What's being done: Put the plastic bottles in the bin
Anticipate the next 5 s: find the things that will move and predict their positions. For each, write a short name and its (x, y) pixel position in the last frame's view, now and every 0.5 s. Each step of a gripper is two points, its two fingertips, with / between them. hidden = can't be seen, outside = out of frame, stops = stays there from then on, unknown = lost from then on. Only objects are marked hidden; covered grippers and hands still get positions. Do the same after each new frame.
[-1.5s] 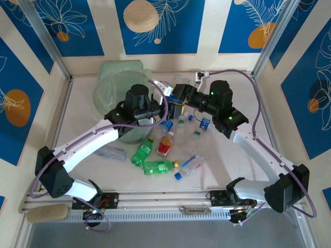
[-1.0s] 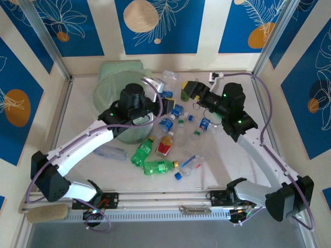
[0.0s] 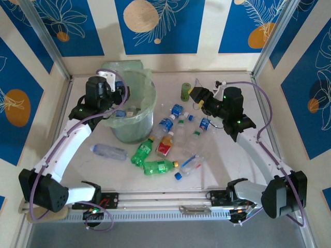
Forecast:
clear bottle with blue label: (118, 83) (124, 93) (130, 104) (135, 111) (137, 108) (140, 104) stops
unlabelled bluish clear bottle: (109, 152) (109, 152) (109, 152) (109, 152) (109, 152) (109, 152) (109, 152) (109, 153) (109, 153) (94, 135) (79, 111)
bin with green liner: (126, 105) (126, 105) (126, 105) (127, 105) (129, 101) (131, 97) stops
robot's left gripper: (115, 87)/(126, 88) (111, 89)/(130, 89) (74, 93)/(95, 86) (97, 108)/(112, 98) (103, 96)/(116, 86) (76, 114)/(91, 101) (89, 157)/(98, 140) (102, 160)/(107, 143) (103, 161)/(107, 148) (97, 149)/(100, 142) (70, 109)/(75, 103)
robot's right gripper: (190, 91)/(196, 99) (189, 92)/(195, 99) (191, 93)/(197, 101) (190, 93)/(196, 101) (191, 95)/(197, 103) (192, 96)/(199, 104) (193, 99)/(200, 107) (193, 99)/(199, 107) (190, 100)/(199, 110) (187, 103)/(195, 113) (186, 103)/(195, 113)

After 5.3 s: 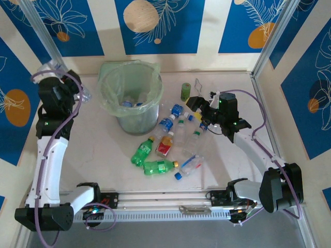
clear bottle with blue label: (140, 104) (140, 104) (140, 104) (140, 104) hidden hidden hidden hidden (148, 98) stops
unlabelled bluish clear bottle: (72, 83) (108, 59) (130, 73) (131, 87) hidden hidden hidden hidden hidden hidden hidden
bin with green liner: (131, 97) (131, 97) (131, 97) (131, 97) (131, 97) (135, 97) (139, 98) stops
robot's left gripper: (63, 78)/(70, 73) (105, 53)/(112, 51) (129, 68)/(136, 68) (129, 78)/(141, 80) (124, 72)/(142, 75) (154, 96)/(170, 100) (166, 96)/(183, 103) (147, 95)/(166, 102) (143, 90)/(163, 97) stops
robot's right gripper: (186, 103)/(195, 113) (186, 103)/(194, 113) (186, 103)/(194, 113) (185, 104)/(193, 114) (189, 98)/(201, 105) (198, 97)/(216, 96) (210, 101)/(227, 98) (212, 106)/(228, 103) (211, 112)/(227, 108) (213, 114)/(226, 110) (214, 112)/(223, 110)

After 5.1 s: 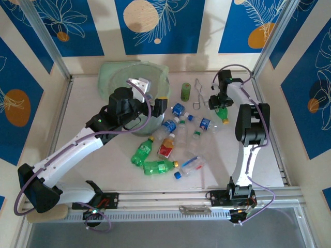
green bottle with yellow cap: (221, 110) (207, 92) (191, 94) (182, 90) (180, 90) (178, 89) (177, 88) (161, 80) (140, 77) (137, 79) (141, 86)
robot's left gripper: (146, 90)/(165, 98) (160, 93)/(176, 103) (166, 95)/(181, 107) (174, 93)/(188, 104) (176, 93)/(188, 103) (177, 93)/(186, 100) (175, 93)/(183, 99) (159, 85)/(169, 90) (131, 79)/(142, 82) (133, 84)/(143, 86) (131, 84)/(145, 88)
robot's right gripper: (214, 108)/(223, 106) (200, 85)/(209, 87) (185, 81)/(190, 85) (178, 83)/(182, 86) (176, 82)/(179, 85) (175, 81)/(178, 84) (174, 83)/(178, 86) (189, 82)/(194, 85) (195, 89)/(203, 94) (198, 91)/(207, 97) (197, 91)/(206, 97)

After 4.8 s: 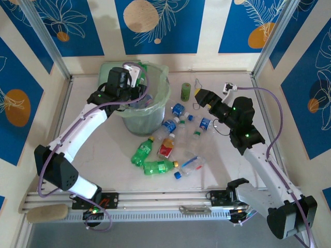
green bottle with yellow cap: (138, 81) (146, 94) (149, 99) stops
blue-label bottle with white cap: (176, 108) (176, 108) (176, 108) (176, 108) (177, 108) (177, 108) (180, 103) (185, 94) (189, 87) (179, 96) (170, 99)
robot's left gripper: (133, 85)/(143, 88) (129, 84)/(146, 88) (117, 82)/(137, 87) (85, 104)/(104, 98) (92, 114)/(107, 106) (92, 112)/(108, 105) (93, 112)/(107, 105) (95, 107)/(110, 101) (102, 92)/(115, 87) (138, 81)/(152, 81) (154, 83)/(167, 84)
robot's right gripper: (197, 91)/(206, 97) (195, 91)/(205, 98) (184, 93)/(196, 98) (175, 99)/(188, 99) (170, 110)/(183, 104) (173, 114)/(184, 106) (173, 113)/(181, 106) (172, 103)/(179, 99) (182, 90)/(191, 88) (168, 98)/(176, 92) (159, 105)/(167, 98)

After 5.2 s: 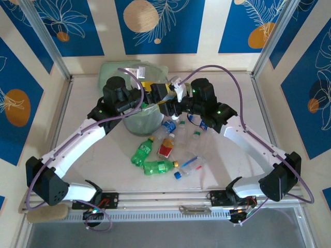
green bottle with yellow cap: (148, 99) (146, 97) (145, 96) (145, 96) (144, 95) (144, 95) (145, 93) stops
blue-label bottle with white cap: (169, 99) (157, 93) (145, 87) (134, 82) (132, 88) (135, 102) stops
robot's left gripper: (156, 84)/(169, 86) (159, 83)/(167, 85) (125, 64)/(135, 63) (112, 64)/(123, 62) (123, 77)/(135, 74) (113, 72)/(130, 69) (114, 77)/(130, 76) (136, 94)/(150, 97) (131, 97)/(147, 100) (120, 96)/(138, 99) (120, 97)/(139, 100)
robot's right gripper: (158, 104)/(166, 97) (155, 104)/(165, 95) (166, 102)/(179, 93) (171, 101)/(184, 93) (172, 100)/(185, 93) (173, 99)/(187, 92) (184, 103)/(199, 101) (189, 124)/(203, 129) (190, 136)/(204, 143) (188, 139)/(201, 145) (190, 138)/(200, 142)

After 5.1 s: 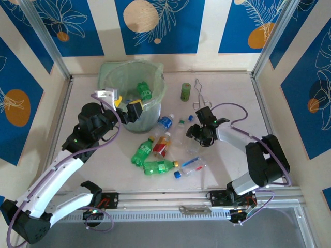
clear bottle with green neck band: (195, 139) (193, 107) (180, 91) (175, 91) (173, 89) (171, 88) (162, 86) (148, 84) (134, 82) hidden hidden
robot's left gripper: (122, 97)/(139, 101) (135, 93)/(151, 100) (161, 98)/(174, 107) (168, 96)/(181, 105) (173, 97)/(181, 102) (171, 96)/(179, 100) (150, 84)/(159, 88) (124, 78)/(135, 80) (128, 89)/(138, 90) (124, 89)/(142, 91) (125, 82)/(142, 85)
robot's right gripper: (190, 136)/(200, 141) (187, 100)/(195, 104) (174, 86)/(181, 88) (170, 88)/(176, 89) (170, 86)/(177, 87) (172, 85)/(181, 87) (188, 85)/(197, 89) (191, 92)/(201, 98) (191, 93)/(201, 99) (191, 93)/(200, 99) (191, 97)/(204, 102)

